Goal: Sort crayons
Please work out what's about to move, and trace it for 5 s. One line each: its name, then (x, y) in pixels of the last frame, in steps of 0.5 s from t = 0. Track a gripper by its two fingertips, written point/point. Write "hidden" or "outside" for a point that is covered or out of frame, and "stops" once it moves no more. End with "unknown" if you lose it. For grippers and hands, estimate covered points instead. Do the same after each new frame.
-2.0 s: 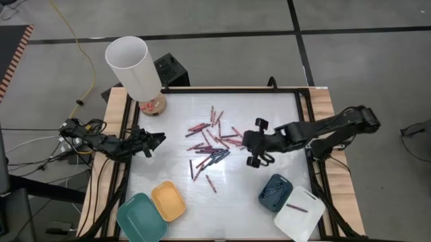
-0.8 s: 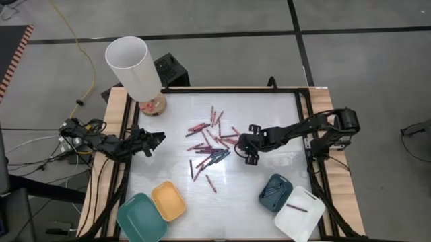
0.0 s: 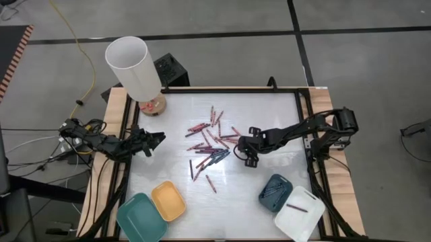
orange crayon: hidden hidden hidden (197, 167) (176, 183) (158, 199) (152, 214) (154, 217) (153, 216) (153, 214) hidden
robot's right gripper: (247, 149)/(247, 147) (240, 152)/(240, 152) (218, 160)/(218, 160) (200, 166)/(200, 166) (173, 184)/(173, 184) (154, 205)/(154, 205) (151, 218)/(151, 218) (153, 221)/(153, 221) (153, 220)/(153, 220) (152, 218)/(150, 216) (154, 217)/(151, 211)

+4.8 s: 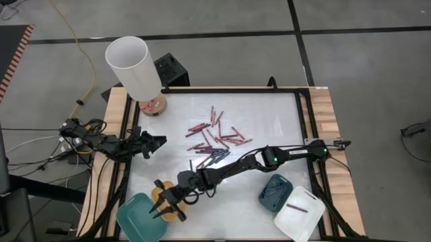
robot's left gripper: (166, 136)/(166, 139) (166, 137)/(166, 140) (166, 139)/(166, 142) (167, 144)/(168, 148) (172, 151)/(174, 157) (157, 172)/(159, 175) (137, 194)/(137, 194) (130, 200)/(130, 200) (132, 211)/(132, 211) (143, 207)/(143, 207) (153, 205)/(153, 205)
robot's right gripper: (152, 219)/(149, 214) (161, 203)/(159, 198) (197, 181)/(195, 175) (200, 173)/(198, 168) (210, 178)/(207, 173) (223, 177)/(221, 171) (227, 179)/(225, 172) stops

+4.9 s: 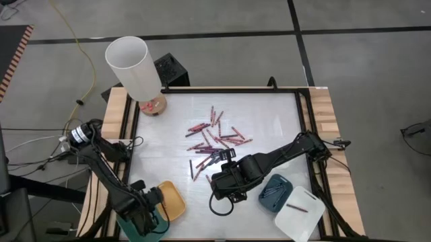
orange crayon: (164, 200) (164, 200) (164, 200) (165, 199) (168, 197) (171, 196) stops
green tray: (142, 219) (142, 219) (142, 219) (144, 218) (146, 216) (149, 214) stops
yellow tray: (168, 200) (168, 200) (168, 200) (170, 200) (173, 198) (175, 197) stops
robot's left gripper: (152, 205)/(152, 205) (153, 207)/(153, 207) (153, 208)/(153, 208) (159, 203)/(159, 203) (164, 199)/(164, 199) (167, 195)/(167, 195) (153, 160)/(156, 168) (150, 151)/(155, 162) stops
robot's right gripper: (227, 178)/(225, 171) (228, 180)/(226, 174) (228, 181)/(227, 175) (228, 181)/(226, 175) (228, 182)/(226, 175) (217, 179)/(216, 173) (213, 175)/(215, 168) (207, 179)/(210, 172) (208, 184)/(211, 177) (213, 179)/(213, 178) (195, 177)/(195, 177)

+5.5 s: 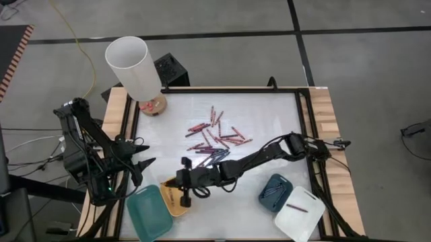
red crayon: (166, 184) (151, 206) (151, 209) (156, 220) (161, 227) stops
robot's left gripper: (151, 148)/(156, 159) (151, 148)/(156, 159) (151, 147)/(156, 159) (151, 148)/(156, 160) (146, 143)/(151, 154) (147, 143)/(150, 152) (147, 142)/(148, 150) (150, 148)/(149, 154) (151, 155)/(146, 161) (154, 157)/(146, 165) (160, 154)/(155, 162)
robot's right gripper: (165, 186)/(165, 186) (150, 210)/(150, 210) (150, 212)/(149, 210) (156, 205)/(153, 199) (203, 154)/(201, 148) (226, 132)/(226, 127) (229, 125)/(232, 122) (235, 123)/(238, 119) (235, 124)/(238, 120) stops

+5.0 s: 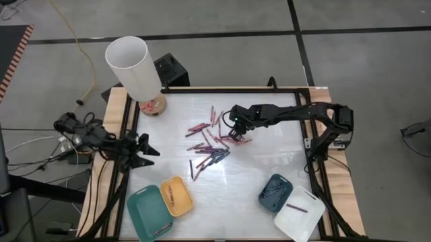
red crayon: (238, 133) (238, 133) (238, 133) (238, 133) (238, 133) (238, 133) hidden hidden (196, 173) (177, 184) (156, 197)
robot's left gripper: (160, 154)/(155, 162) (162, 150)/(157, 159) (168, 154)/(164, 162) (166, 150)/(163, 158) (166, 143)/(165, 151) stops
robot's right gripper: (235, 127)/(239, 122) (235, 130)/(239, 126) (235, 130)/(238, 126) (234, 132)/(238, 127) (237, 130)/(237, 130) (235, 128)/(235, 128) (220, 132)/(220, 132) (199, 153)/(199, 153) (198, 170)/(198, 170) (176, 185)/(176, 185) (151, 198)/(151, 198)

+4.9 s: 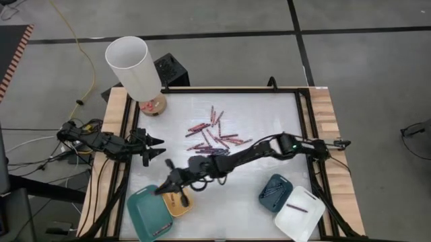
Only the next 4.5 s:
red crayon: (157, 194) (151, 209) (153, 208) (153, 211) (153, 213) (154, 217) (154, 221) stops
robot's right gripper: (154, 194)/(154, 194) (149, 209)/(149, 209) (151, 209)/(151, 209) (152, 213)/(152, 213) (154, 216)/(151, 210) (170, 188)/(168, 183) (198, 167)/(195, 162) (198, 167)/(196, 162) (198, 168)/(196, 163) (197, 165)/(197, 163)

